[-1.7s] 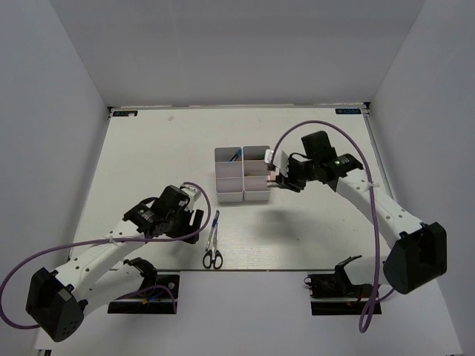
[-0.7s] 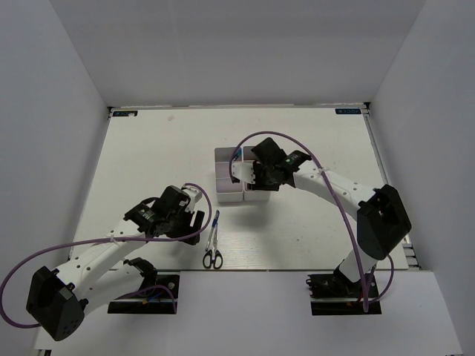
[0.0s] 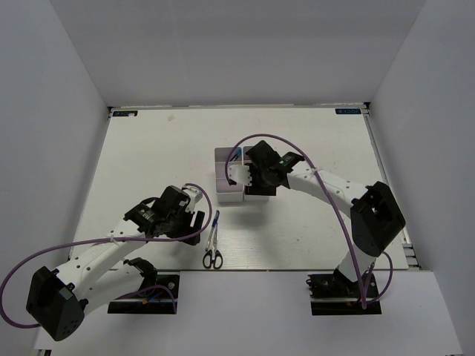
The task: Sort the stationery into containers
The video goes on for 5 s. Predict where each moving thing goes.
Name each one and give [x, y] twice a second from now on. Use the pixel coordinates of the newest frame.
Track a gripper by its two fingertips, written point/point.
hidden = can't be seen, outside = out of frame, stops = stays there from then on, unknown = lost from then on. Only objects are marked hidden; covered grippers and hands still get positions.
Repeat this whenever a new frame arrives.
blue-capped pen: [212, 229] [212, 229] [212, 229] [212, 229] [212, 229] [212, 229] [211, 230] [208, 231] [205, 229] [209, 220] [229, 175]
robot's left gripper: [181, 233]/[199, 240] [195, 239]/[198, 241] [202, 232]/[214, 236] [207, 231]/[216, 234] [208, 229]/[216, 231] [210, 229]/[215, 231] [207, 229]/[213, 230] [205, 228]/[210, 230] [203, 228]/[204, 228] [212, 214]/[213, 215] [234, 173]/[235, 174]
robot's right gripper: [265, 190]/[265, 176] [265, 177]/[265, 177] [288, 195]/[290, 193] [292, 196]/[294, 194] [292, 197]/[294, 194] [293, 199]/[296, 196] [293, 199]/[296, 196] [294, 198]/[298, 195] [297, 196]/[300, 193] [299, 198]/[302, 196] [299, 199]/[303, 196]

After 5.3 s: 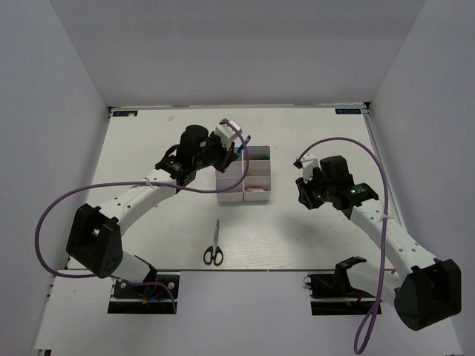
blue-capped pen: [236, 154] [234, 154] [233, 157] [232, 168] [232, 176] stops
robot's left gripper: [236, 155]/[237, 156] [236, 153]/[236, 154] [232, 160]/[233, 161] [230, 164]/[233, 167] [234, 165]/[234, 165] [208, 214]/[222, 218] [206, 236]/[217, 238] [196, 249]/[201, 250] [199, 253]/[204, 254] [202, 255]/[207, 255] [203, 257]/[208, 258]

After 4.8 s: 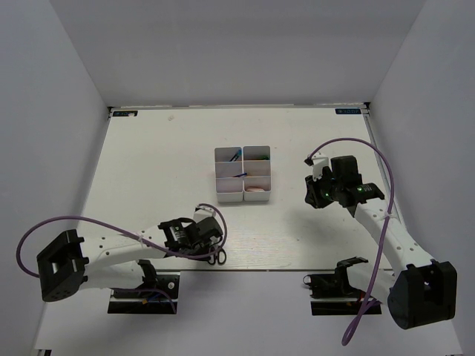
black-handled scissors: [216, 245] [216, 246] [221, 232] [238, 187] [238, 182] [235, 183] [233, 182] [229, 180] [225, 180] [224, 183] [225, 187]
robot's left gripper: [203, 255]/[208, 256] [209, 256]/[209, 257] [212, 243]/[213, 243] [228, 190]/[228, 191] [207, 176]/[207, 177] [196, 186]/[196, 186] [204, 177]/[204, 177] [214, 171]/[213, 171] [216, 167]/[216, 168] [220, 164]/[217, 170] [228, 149]/[225, 173]
robot's right gripper: [306, 199]/[309, 198] [306, 199]/[309, 198] [306, 199]/[310, 197] [307, 197]/[312, 195] [308, 198]/[313, 195] [309, 198]/[313, 195] [310, 197]/[314, 195] [311, 197]/[315, 195] [312, 197]/[316, 195] [312, 197]/[317, 194] [305, 200]/[323, 192]

